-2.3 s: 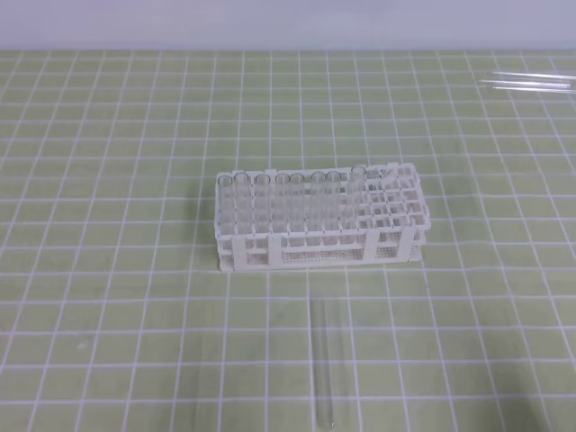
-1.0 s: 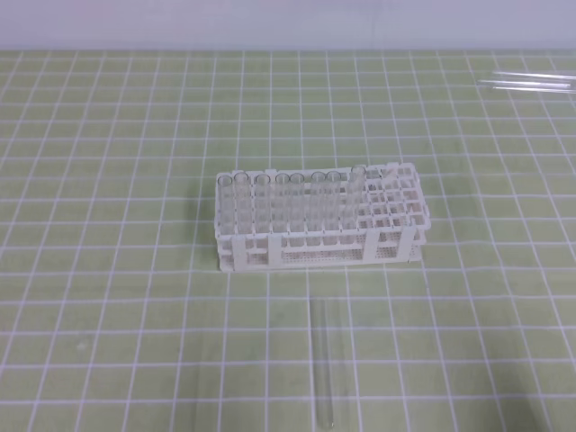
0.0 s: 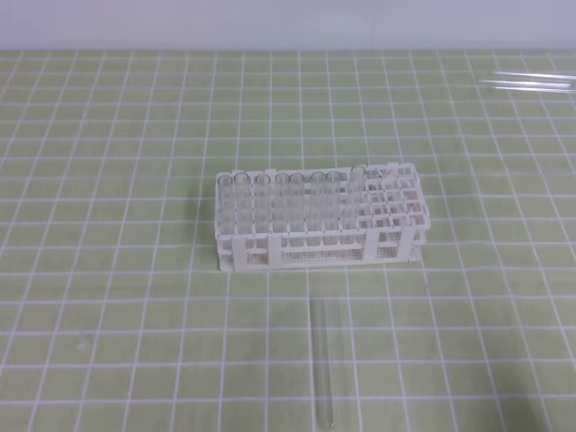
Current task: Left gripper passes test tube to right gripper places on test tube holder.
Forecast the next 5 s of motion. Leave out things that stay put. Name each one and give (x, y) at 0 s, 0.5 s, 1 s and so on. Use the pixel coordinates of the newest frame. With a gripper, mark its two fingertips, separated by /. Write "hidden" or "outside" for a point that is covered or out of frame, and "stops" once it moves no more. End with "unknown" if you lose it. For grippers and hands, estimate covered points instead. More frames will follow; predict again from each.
clear glass test tube: (321, 364) (321, 364) (321, 364) (321, 364) (321, 364) (321, 364) (322, 364) (321, 363) (317, 363) hidden (357, 379)
left gripper: outside outside outside (222, 321)/(262, 343) (303, 370)/(353, 381) (305, 406)/(357, 414) (297, 417)/(349, 425) (300, 415)/(338, 421) (307, 386)/(326, 390) (308, 362)/(324, 369) (308, 413)/(320, 422)

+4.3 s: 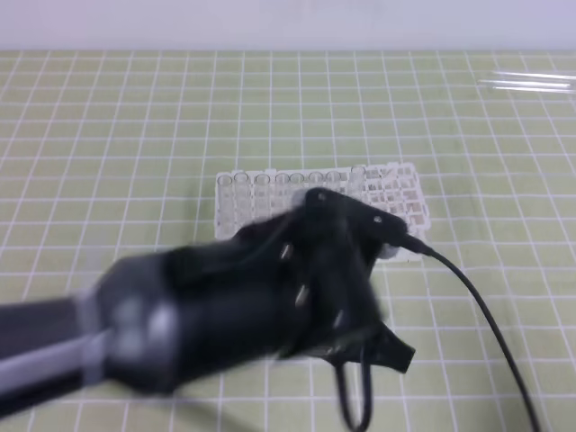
clear glass test tube: hidden hidden (373, 386) (407, 395) (418, 378) (429, 360) (438, 347) (443, 348) (447, 349) (447, 334) (447, 334)
left gripper: (308, 342)/(326, 348) (308, 393)/(322, 401) (323, 424)/(333, 430) (355, 422)/(363, 430) (372, 410)/(381, 425) (388, 398)/(399, 419) (403, 389)/(414, 415) (409, 387)/(420, 414) (415, 386)/(426, 414) (420, 370)/(431, 399) (420, 370)/(432, 398)
right gripper: outside outside outside outside outside outside outside outside (469, 334)/(495, 280) (466, 329)/(492, 275) (449, 320)/(470, 266)

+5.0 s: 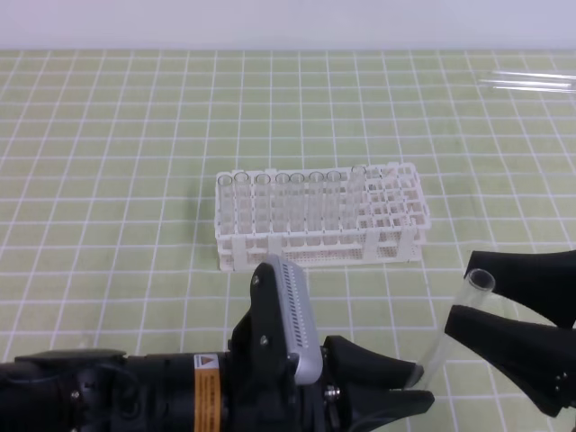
clear glass test tube: (447, 334) (449, 332) (451, 329) (459, 314) (466, 313) (471, 318) (477, 312) (482, 308) (483, 304) (493, 250) (473, 244)
left gripper: (420, 370)/(432, 398) (426, 369)/(437, 397) (431, 368)/(442, 397) (444, 356)/(456, 384) (451, 353)/(462, 381) (453, 355)/(463, 384) (459, 350)/(469, 379) (463, 352)/(473, 382) (360, 288)/(378, 327) (257, 313)/(261, 331) (128, 277)/(138, 295)
right gripper: (449, 320)/(470, 266) (449, 312)/(468, 260) (450, 303)/(465, 254) (450, 300)/(464, 251) (451, 295)/(464, 253) (452, 290)/(463, 256) (454, 286)/(466, 255) (458, 278)/(471, 250) (459, 267)/(472, 242) (468, 215)/(483, 190) (448, 208)/(462, 185)

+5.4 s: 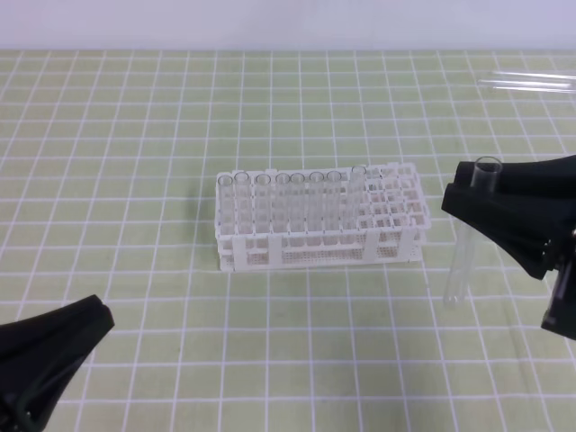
clear glass test tube: (471, 233) (471, 233) (491, 194) (517, 146) (444, 136) (409, 141) (400, 156) (390, 172) (381, 180) (376, 182) (373, 185)
right gripper: (445, 198)/(459, 174) (445, 198)/(459, 174) (465, 154)/(482, 134) (489, 98)/(510, 84) (428, 82)/(452, 75) (399, 86)/(423, 82) (389, 103)/(414, 99) (380, 121)/(405, 116) (370, 131)/(394, 125) (363, 133)/(388, 128) (360, 138)/(384, 133)

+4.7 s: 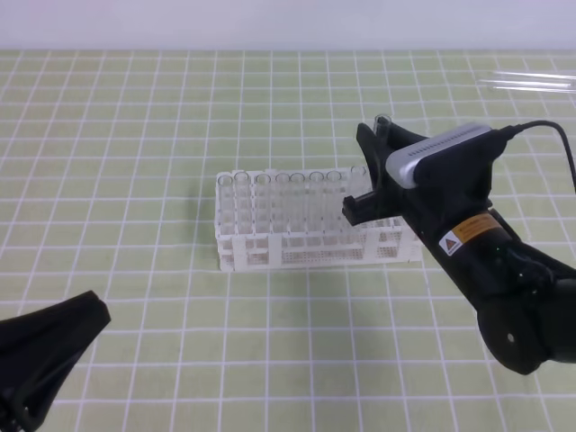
clear glass test tube: (374, 181) (372, 188) (370, 195) (369, 205) stops
left gripper: (95, 295)/(109, 317) (95, 295)/(109, 317) (95, 295)/(109, 317) (95, 295)/(109, 317) (93, 294)/(108, 315) (92, 293)/(107, 314) (91, 292)/(106, 313) (88, 288)/(104, 310) (87, 287)/(103, 309) (87, 287)/(103, 309) (79, 281)/(95, 303)
right gripper: (362, 131)/(386, 126) (359, 143)/(382, 138) (356, 150)/(382, 142) (353, 149)/(388, 136) (406, 112)/(432, 99) outside outside outside outside outside outside

